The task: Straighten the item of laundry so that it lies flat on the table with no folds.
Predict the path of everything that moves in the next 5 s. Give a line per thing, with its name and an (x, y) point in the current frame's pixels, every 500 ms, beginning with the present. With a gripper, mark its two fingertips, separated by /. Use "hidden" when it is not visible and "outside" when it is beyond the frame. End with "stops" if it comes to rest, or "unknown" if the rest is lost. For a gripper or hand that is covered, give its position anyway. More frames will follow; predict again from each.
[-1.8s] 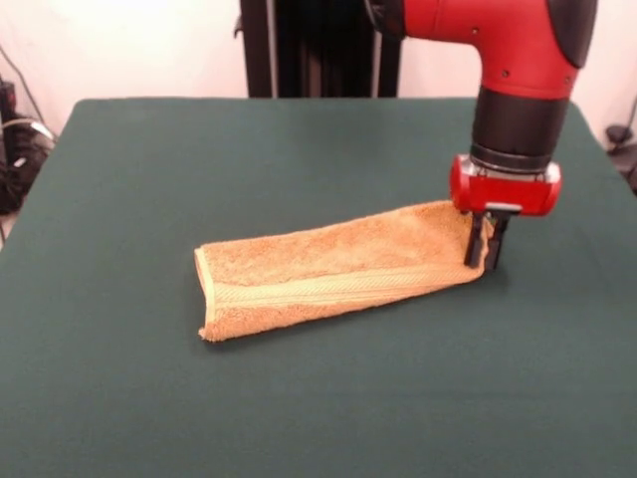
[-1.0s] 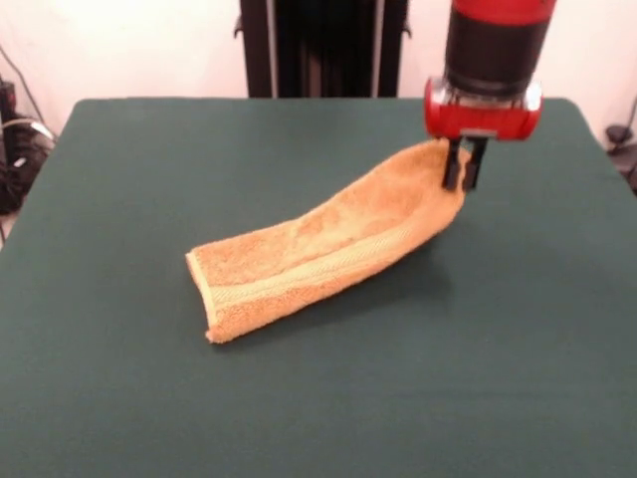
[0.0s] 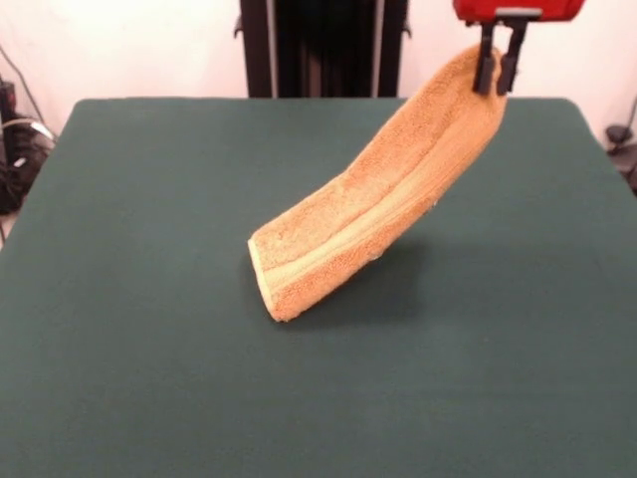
orange towel: (379, 190) (426, 155) (477, 113) (470, 109) (487, 117) (509, 143) (549, 205) (566, 242) (556, 243) (465, 255) (415, 269)
gripper: (495, 97)/(495, 97) (507, 70)/(507, 70) outside outside outside outside outside outside (621, 149)/(621, 149) (348, 206)/(348, 206) (263, 227)/(263, 227)

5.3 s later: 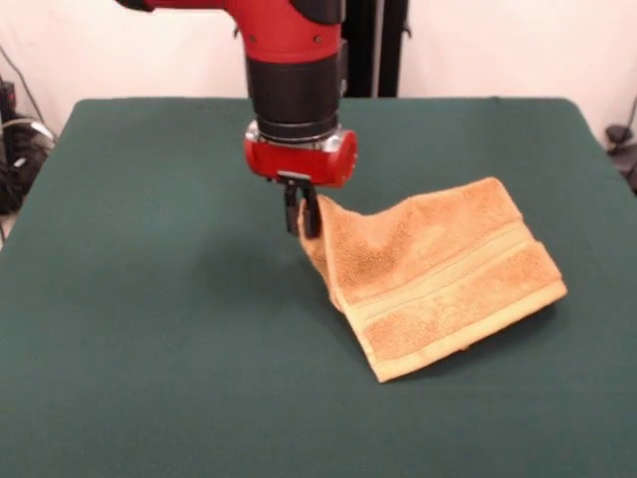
orange towel: (430, 276) (407, 281) (364, 292) (330, 301) (298, 309) (279, 317) (272, 321) stops
gripper: (306, 242)/(306, 242) (266, 272)/(266, 272) (200, 326)/(200, 326) (177, 351)/(177, 351) (149, 390)/(149, 390) (130, 407)/(130, 407) (120, 417)/(120, 417) (119, 419)/(119, 419) (119, 419)/(119, 419) (121, 418)/(121, 418) (127, 415)/(127, 415)

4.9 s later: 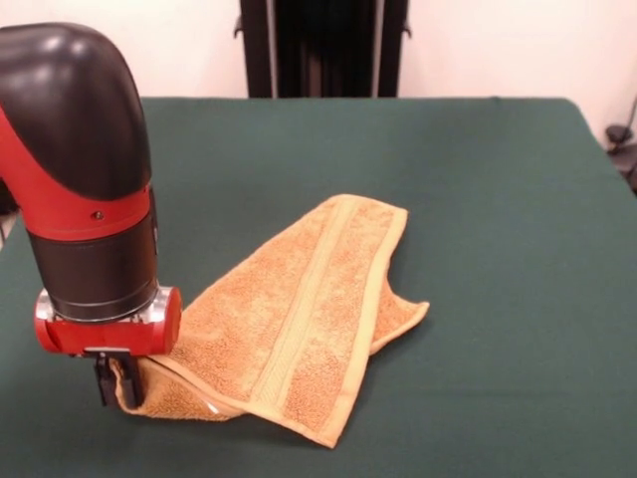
gripper: (125, 416)/(125, 416) (132, 419)/(129, 419) (152, 426)/(103, 425) (165, 431)/(115, 431) (218, 413)/(163, 414) (311, 363)/(251, 367) (354, 356)/(297, 357) (350, 413)/(300, 415) (352, 467)/(303, 469) (351, 476)/(333, 476) (341, 476)/(341, 476)

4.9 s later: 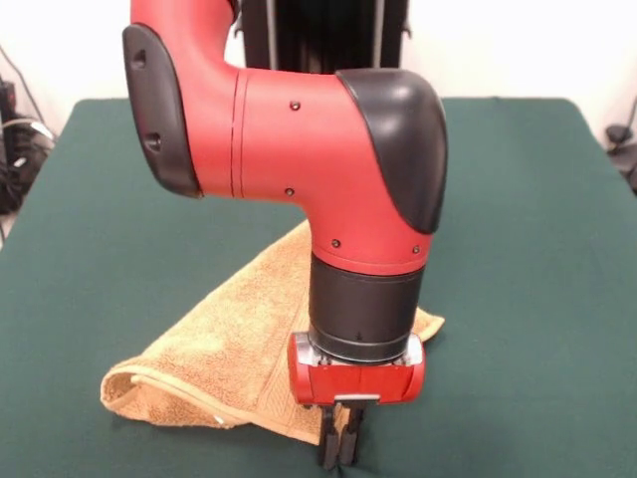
orange towel: (277, 330) (277, 330) (277, 328) (277, 328) (277, 328) (277, 328) (277, 328) (278, 329) (278, 344) (279, 369) (280, 371)
gripper: (341, 476)/(341, 476) (341, 474)/(341, 474) (310, 442)/(310, 442) (246, 436)/(246, 436) (267, 407)/(254, 406) (310, 398)/(261, 396) (338, 405)/(290, 404) (343, 414)/(296, 413) (345, 436)/(298, 435) outside outside

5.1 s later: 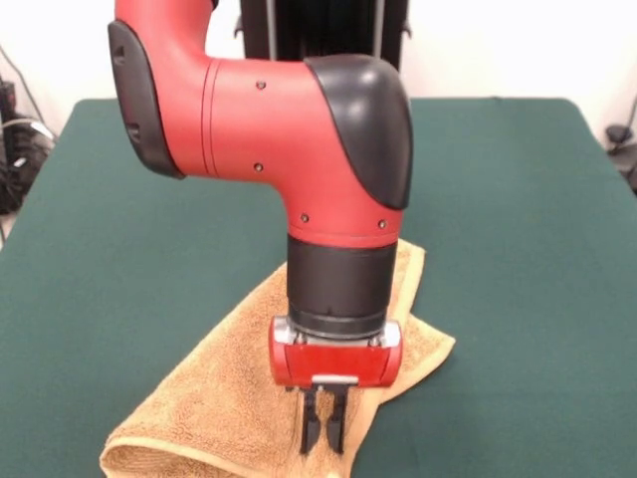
orange towel: (281, 370) (279, 364) (274, 359) (258, 349) (212, 336) (181, 332) (181, 330) (183, 326) (187, 321) (185, 318) (185, 316)
gripper: (326, 464)/(326, 464) (328, 361)/(328, 361) (304, 311)/(304, 311) (209, 291)/(208, 290) (28, 267)/(28, 267) (25, 268)/(25, 268) (42, 273)/(42, 273) (94, 264)/(94, 264) (104, 232)/(104, 231) (100, 227)/(100, 226) (102, 223)/(102, 223)

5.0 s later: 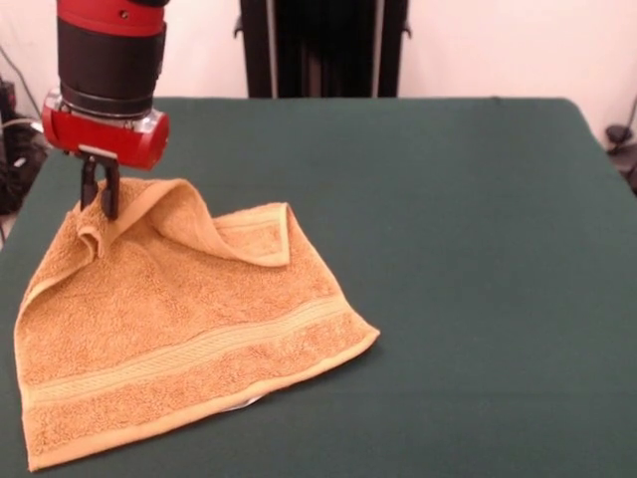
orange towel: (185, 316) (177, 297) (167, 263) (170, 275) stops
gripper: (102, 222)/(102, 222) (113, 197)/(112, 197) (115, 152)/(115, 152) (138, 149)/(100, 137) (132, 149)/(94, 137) (176, 189)/(139, 178) (210, 265)/(173, 256) (208, 295)/(172, 286) (209, 292)/(172, 283) (210, 290)/(174, 280) (220, 284)/(184, 275)

